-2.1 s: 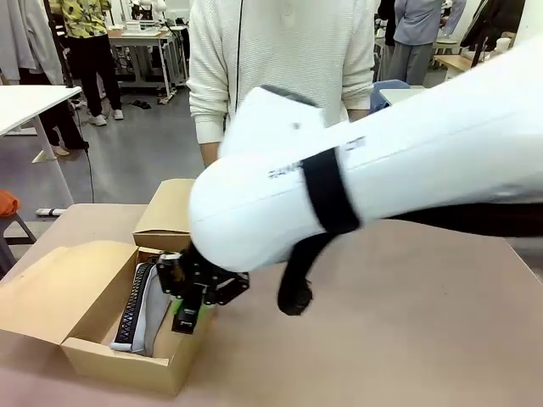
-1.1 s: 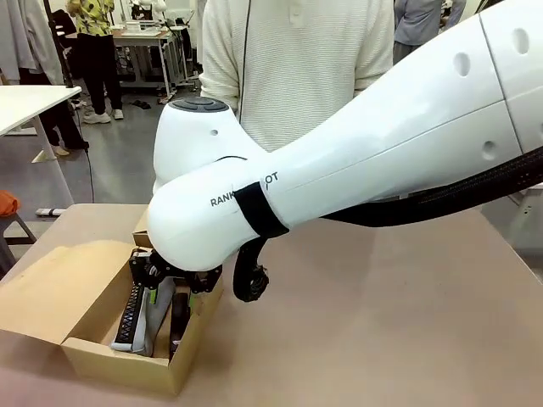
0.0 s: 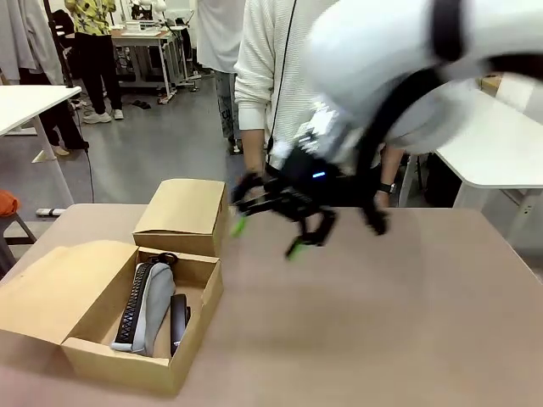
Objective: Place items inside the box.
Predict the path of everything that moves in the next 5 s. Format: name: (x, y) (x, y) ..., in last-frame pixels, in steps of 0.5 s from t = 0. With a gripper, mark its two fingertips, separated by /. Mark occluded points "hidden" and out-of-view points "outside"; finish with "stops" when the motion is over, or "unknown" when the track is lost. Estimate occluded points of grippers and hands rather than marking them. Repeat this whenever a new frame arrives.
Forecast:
robot's left gripper: outside outside outside outside outside outside outside outside outside (25, 252)/(31, 218) (19, 275)/(29, 242)
robot's right gripper: (290, 259)/(241, 234) (466, 295)/(433, 241) (524, 328)/(506, 274) (516, 313)/(495, 257) stops

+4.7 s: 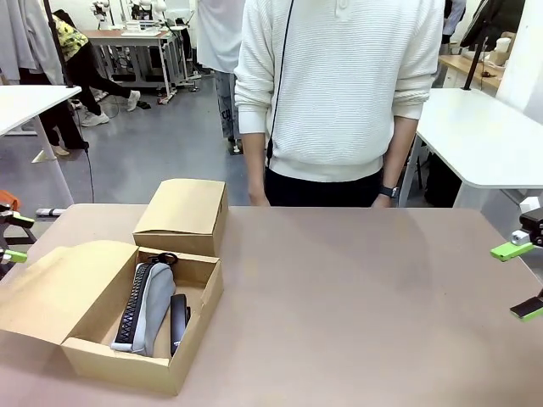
cardboard box with hinged lid: (115, 314) (116, 315) (115, 313) (115, 313) (115, 313) (114, 312) (113, 308) (111, 298) (114, 290) (127, 298) (142, 312)
robot's left gripper: (24, 261)/(30, 228) (16, 292)/(30, 258) (10, 306)/(26, 273) outside/(13, 277) (6, 317)/(22, 285) (16, 314)/(35, 284) (12, 290)/(36, 262) (10, 272)/(37, 241) (19, 255)/(49, 218) (69, 260)/(97, 220) (123, 299)/(151, 263)

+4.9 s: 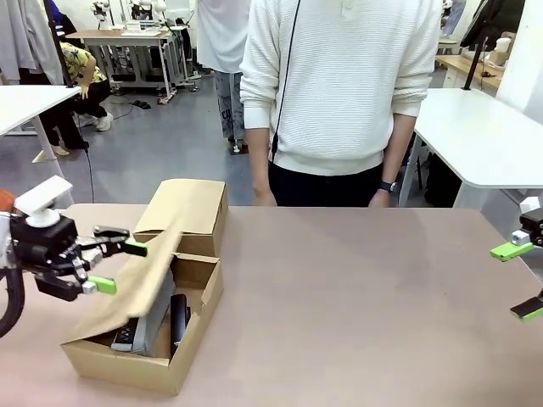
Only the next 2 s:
robot's left gripper: (117, 290)/(146, 254) (124, 325)/(154, 288) (123, 325)/(151, 287) (53, 257)/(77, 234) (24, 229)/(30, 242)

